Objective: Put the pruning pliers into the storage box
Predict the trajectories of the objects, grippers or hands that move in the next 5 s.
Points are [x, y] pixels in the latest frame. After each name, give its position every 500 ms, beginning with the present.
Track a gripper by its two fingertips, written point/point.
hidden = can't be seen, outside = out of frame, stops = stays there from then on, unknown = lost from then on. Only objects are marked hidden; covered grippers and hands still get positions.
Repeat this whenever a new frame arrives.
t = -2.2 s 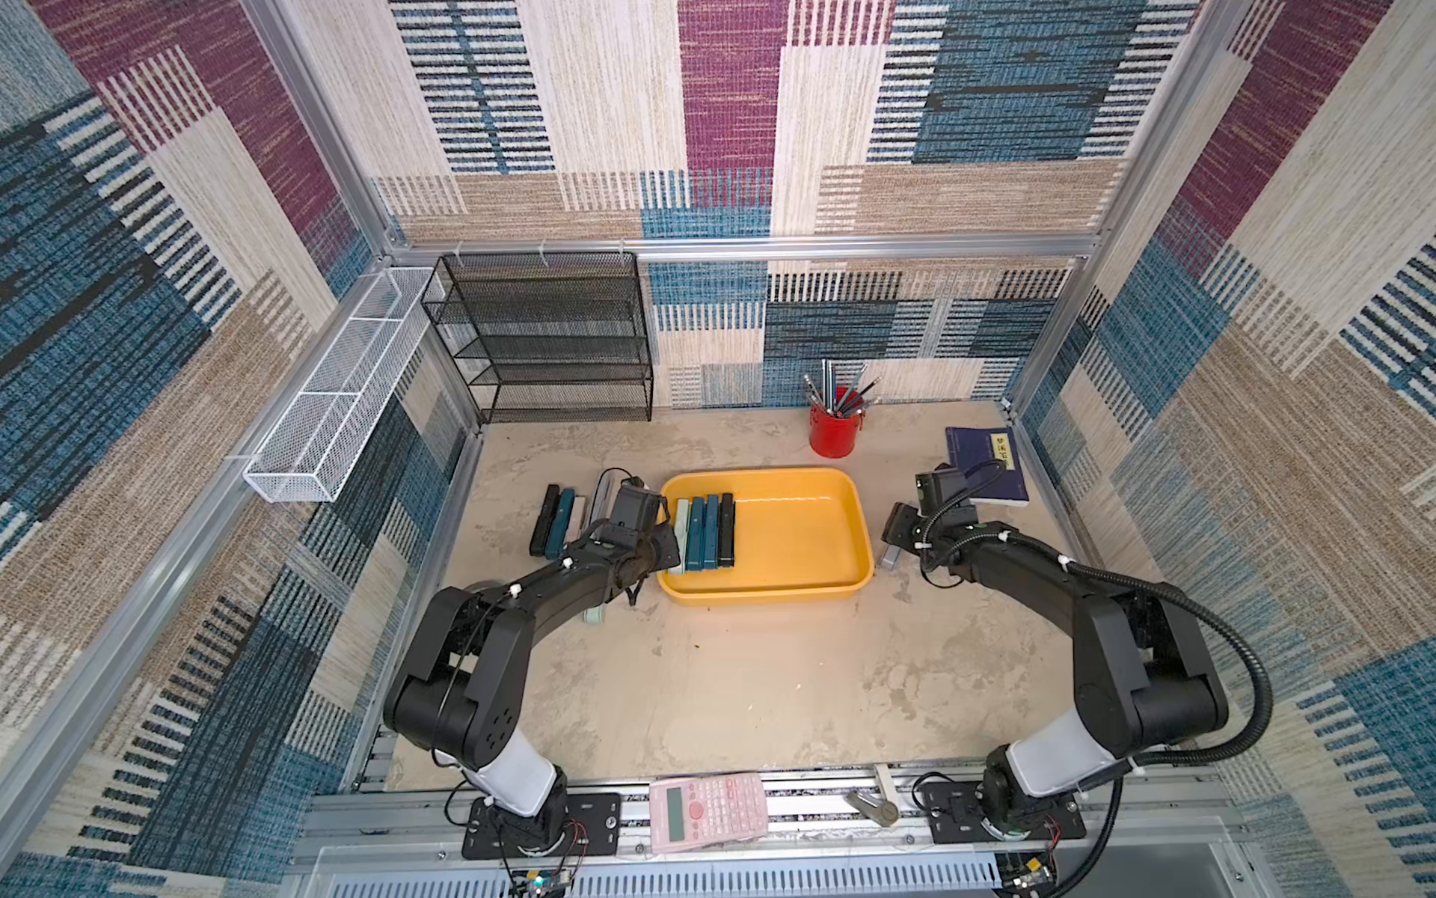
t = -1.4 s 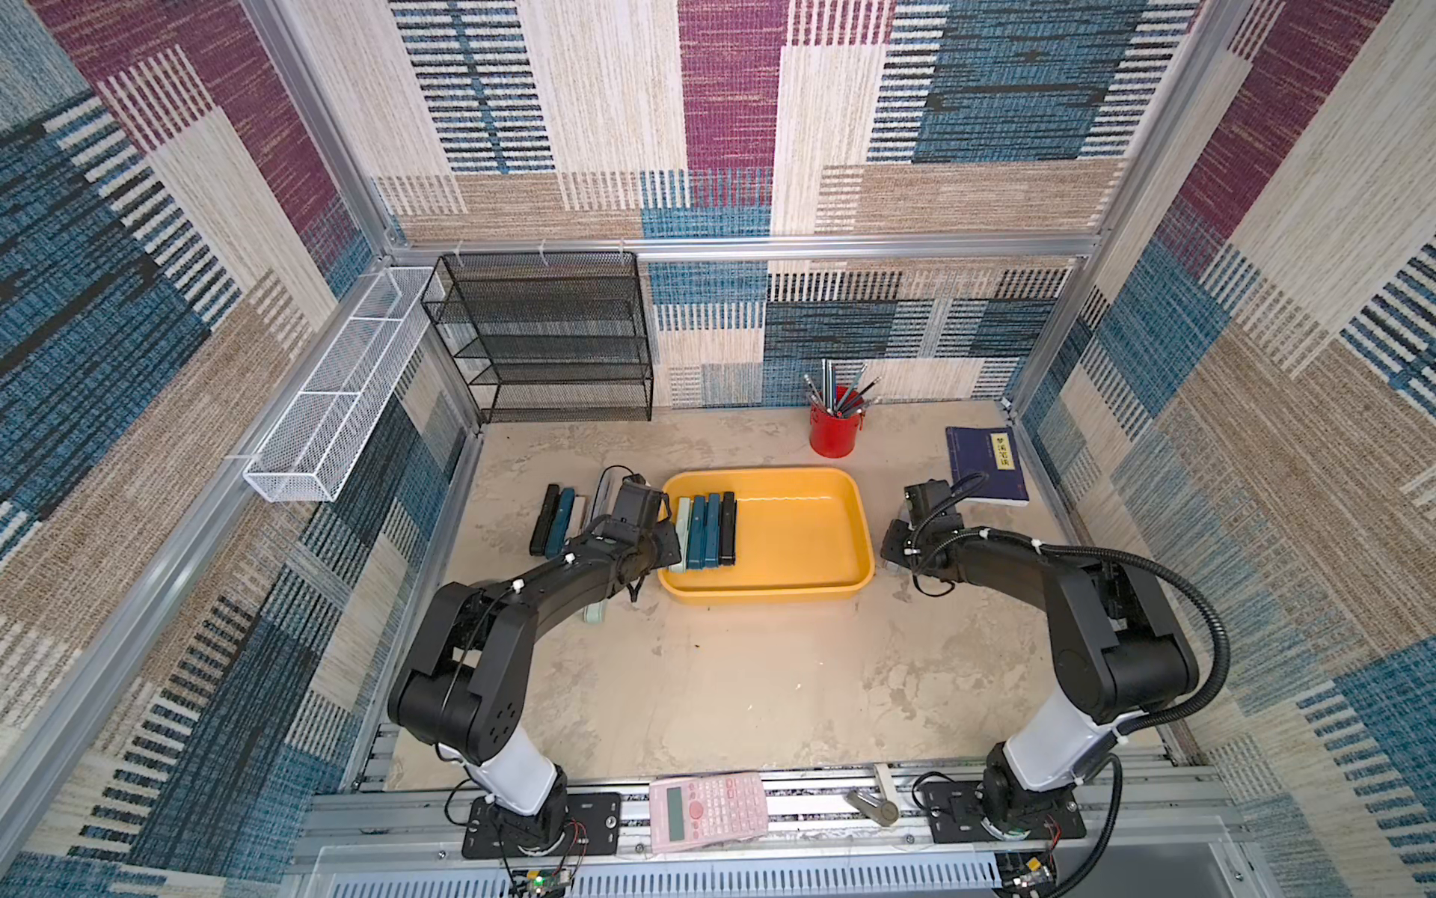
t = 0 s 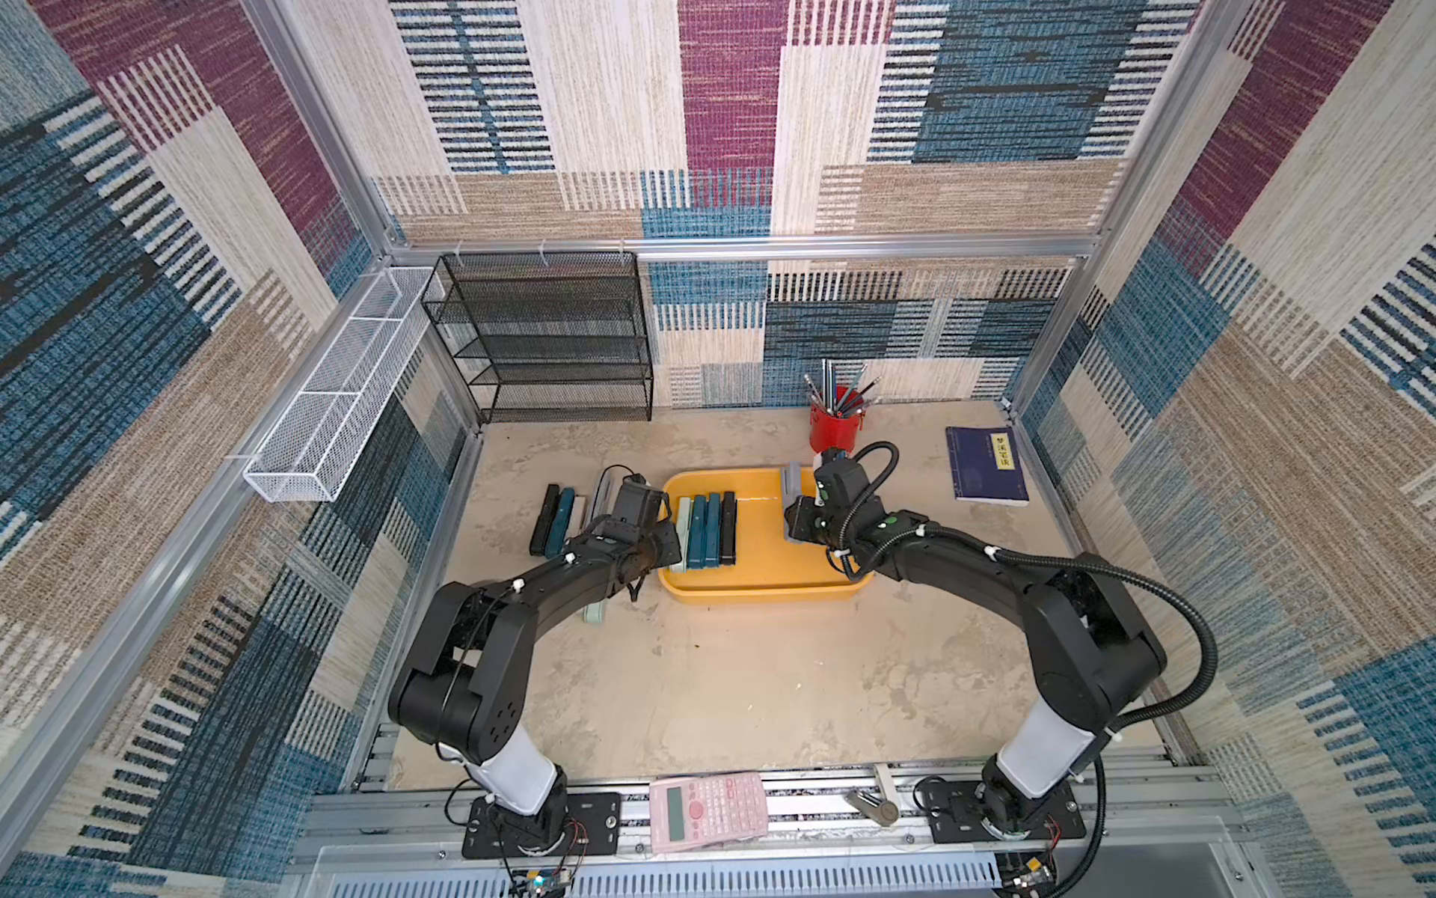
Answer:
grey pruning pliers: [792, 498] [763, 512] [753, 518] [749, 522] [744, 526] [743, 528] [743, 528] [743, 528] [745, 528] [755, 525] [759, 523]
robot's left gripper: [663, 544]/[667, 544] [663, 545]/[667, 544] [663, 545]/[667, 544] [663, 545]/[667, 544] [663, 546]/[667, 545] [662, 546]/[666, 545] [662, 546]/[666, 545] [663, 543]/[667, 542] [663, 544]/[667, 543] [612, 574]/[639, 569] [576, 632]/[614, 622]
robot's right gripper: [788, 512]/[801, 515] [757, 522]/[769, 525] [746, 528]/[758, 531] [745, 531]/[756, 534] [739, 531]/[754, 535] [735, 527]/[750, 531] [789, 479]/[811, 484] [851, 510]/[873, 511] [858, 518]/[861, 518] [872, 512]/[876, 513] [868, 512]/[871, 512]

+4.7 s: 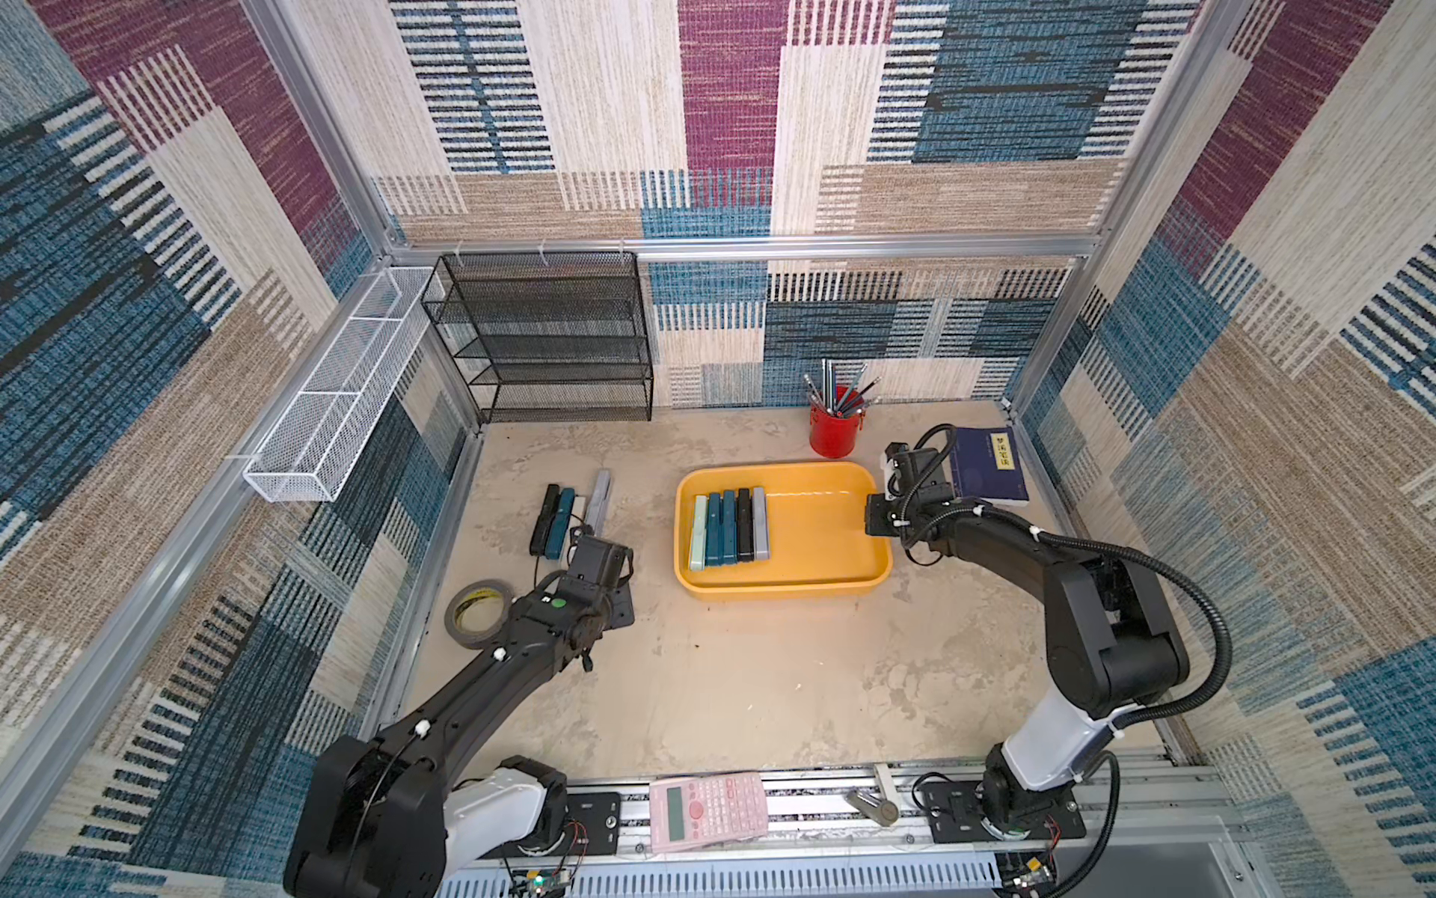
robot's left gripper: [585, 606]/[620, 598] [577, 634]/[612, 625] [595, 618]/[614, 613] [599, 608]/[624, 602] [607, 596]/[620, 594] [641, 532]/[657, 530] [728, 532]/[744, 534] [763, 550]/[778, 553] stops
robot's right gripper: [872, 513]/[876, 513] [867, 512]/[871, 513] [865, 513]/[868, 513] [865, 513]/[868, 514] [865, 514]/[868, 515] [866, 522]/[869, 522] [861, 538]/[864, 539] [857, 535]/[868, 541] [864, 520]/[882, 530] stops

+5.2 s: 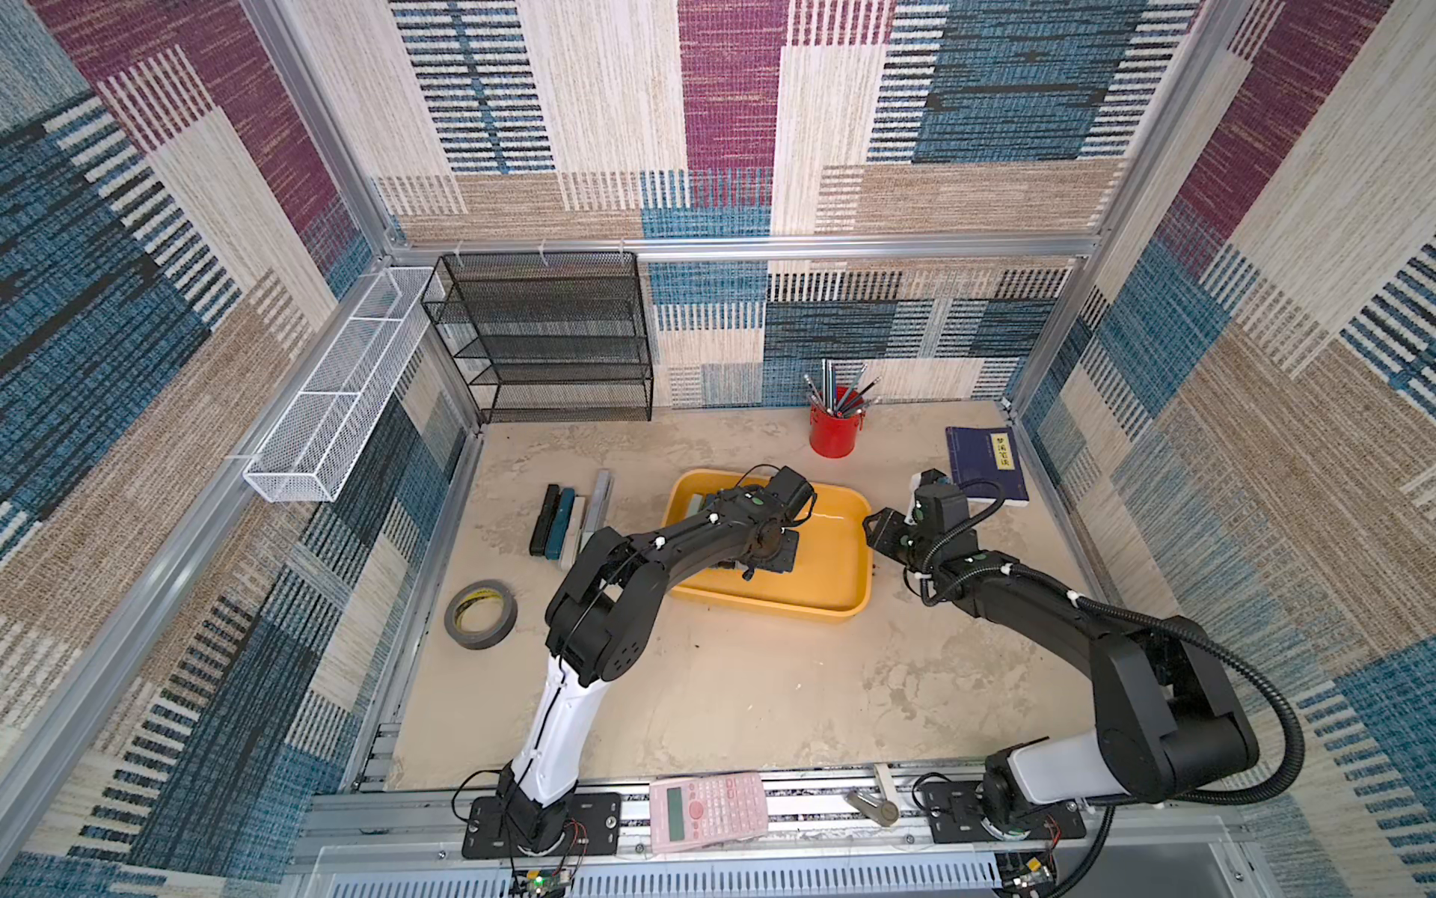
robot's left gripper: [763, 555]/[777, 558] [763, 555]/[777, 558] [763, 546]/[784, 550] [751, 491]/[778, 496] [651, 514]/[678, 513] [653, 528]/[676, 526] [662, 530]/[682, 528] [664, 532]/[683, 530] [637, 531]/[664, 528] [584, 570]/[614, 569] [567, 578]/[595, 580]
robot's right gripper: [865, 522]/[883, 531] [866, 521]/[884, 530] [867, 522]/[886, 530] [848, 511]/[868, 517] [786, 546]/[809, 551] [760, 547]/[781, 555] [755, 540]/[775, 547] [751, 533]/[771, 540] [781, 500]/[804, 505] [843, 495]/[868, 502] [841, 498]/[866, 504]

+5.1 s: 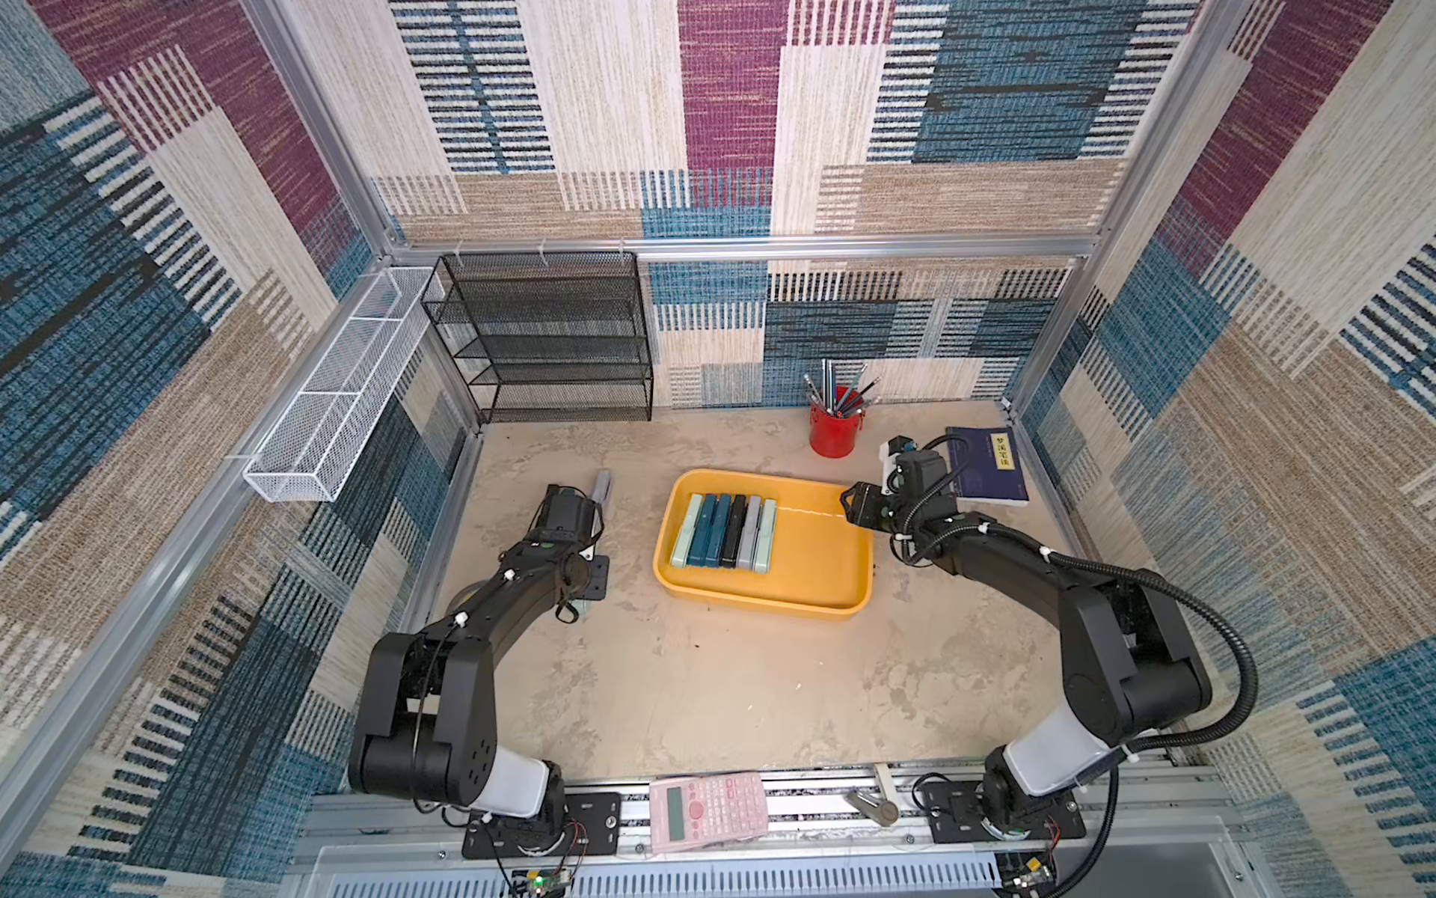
robot's left gripper: [568, 579]/[595, 581] [577, 589]/[599, 591] [582, 584]/[596, 586] [618, 523]/[633, 526] [739, 516]/[753, 519] [791, 525]/[805, 527] [792, 540]/[806, 542] [788, 544]/[802, 546] stops
robot's right gripper: [843, 497]/[868, 503] [847, 501]/[872, 507] [848, 504]/[872, 510] [854, 508]/[877, 513] [862, 506]/[884, 512] [866, 512]/[888, 518] stops

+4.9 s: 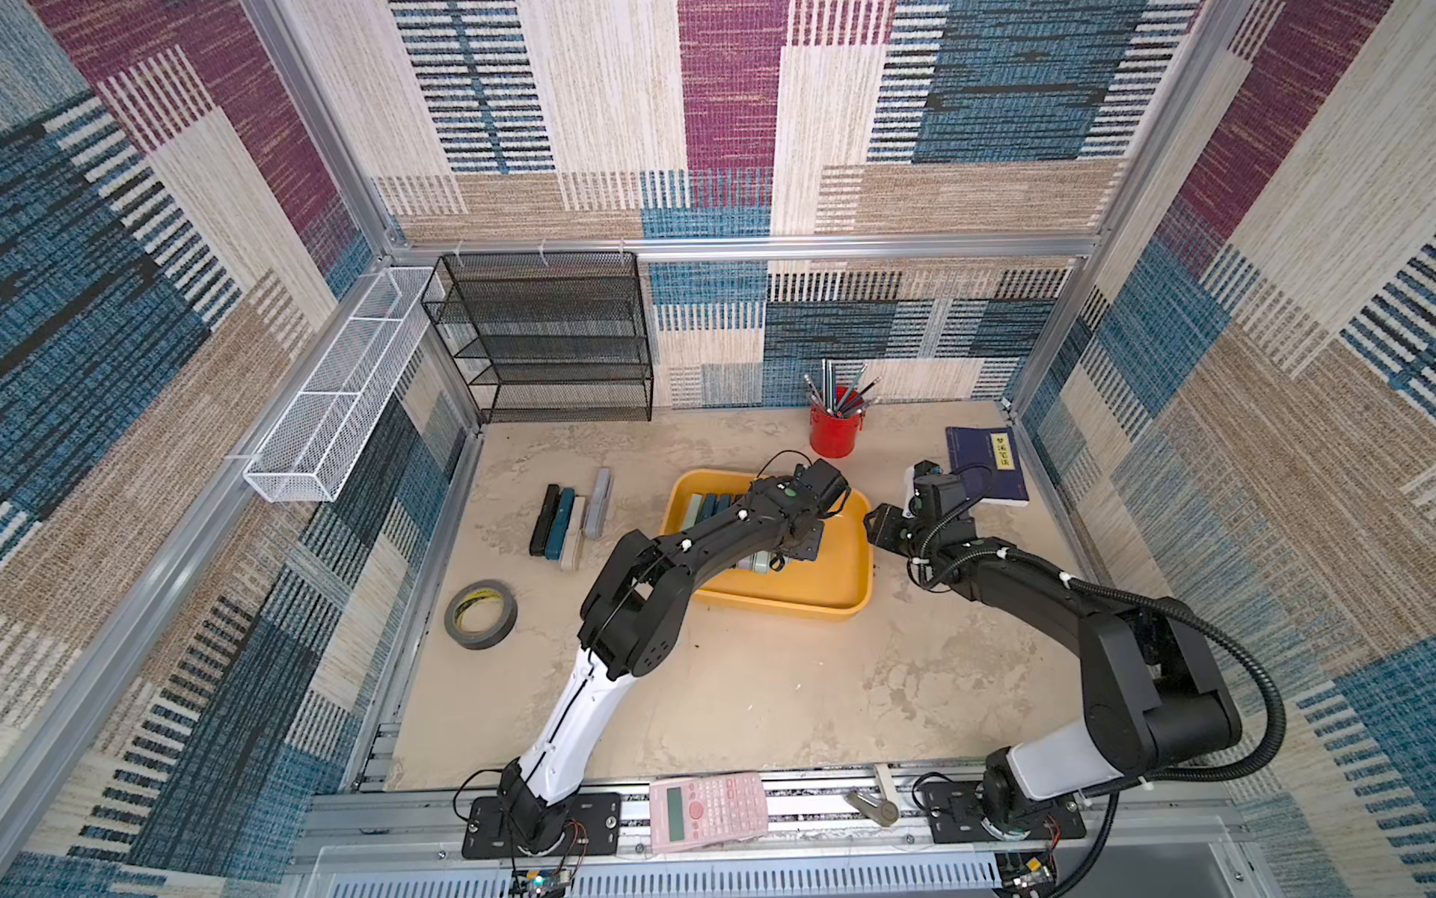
robot's left gripper: [781, 539]/[795, 543] [781, 540]/[795, 544] [781, 543]/[794, 547] [778, 542]/[798, 547] [782, 502]/[807, 508] [661, 501]/[692, 501] [645, 522]/[672, 519] [659, 527]/[680, 525] [640, 516]/[667, 513] [596, 542]/[623, 536] [580, 548]/[606, 541]
robot's right gripper: [866, 519]/[888, 526] [867, 518]/[889, 526] [867, 518]/[889, 526] [868, 520]/[890, 528] [869, 505]/[891, 512] [803, 524]/[827, 528] [779, 546]/[802, 552] [766, 538]/[787, 546] [778, 513]/[802, 519] [822, 496]/[848, 503] [825, 500]/[851, 507]

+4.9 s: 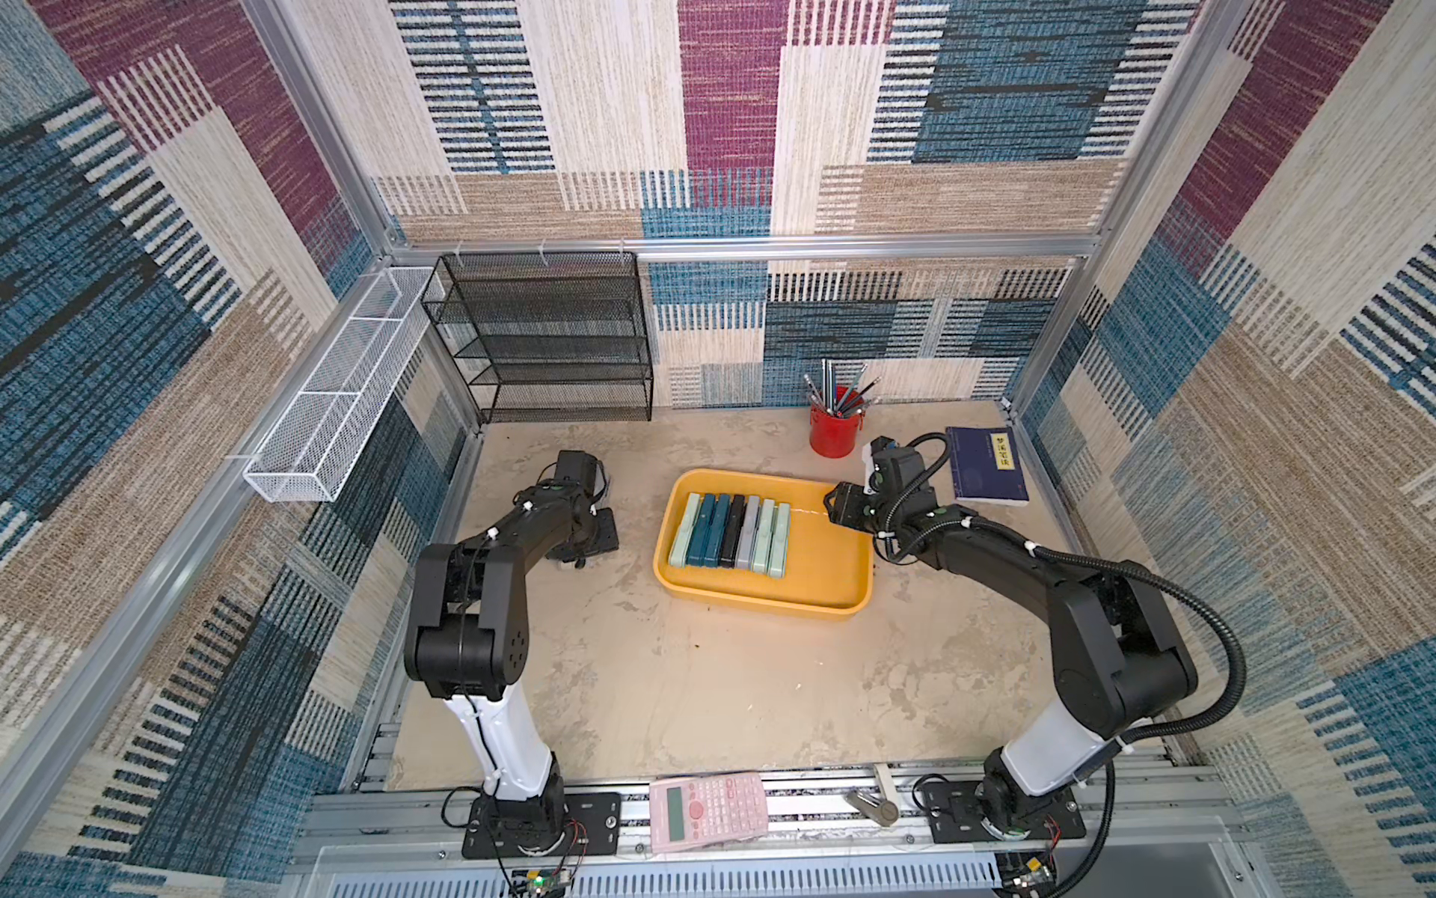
grey pruning pliers: hidden [597, 505] hidden hidden [657, 465] hidden hidden hidden hidden hidden hidden
robot's left gripper: [583, 549]/[609, 542] [578, 539]/[603, 532] [583, 525]/[605, 520] [595, 524]/[608, 523] [621, 500]/[635, 499] [724, 522]/[739, 524] [807, 547]/[822, 549] [806, 554]/[820, 556] [797, 560]/[811, 561] stops
robot's right gripper: [826, 499]/[852, 506] [825, 499]/[851, 507] [825, 501]/[850, 508] [829, 502]/[853, 509] [837, 504]/[861, 511] [853, 499]/[878, 507] [875, 501]/[899, 511] stops

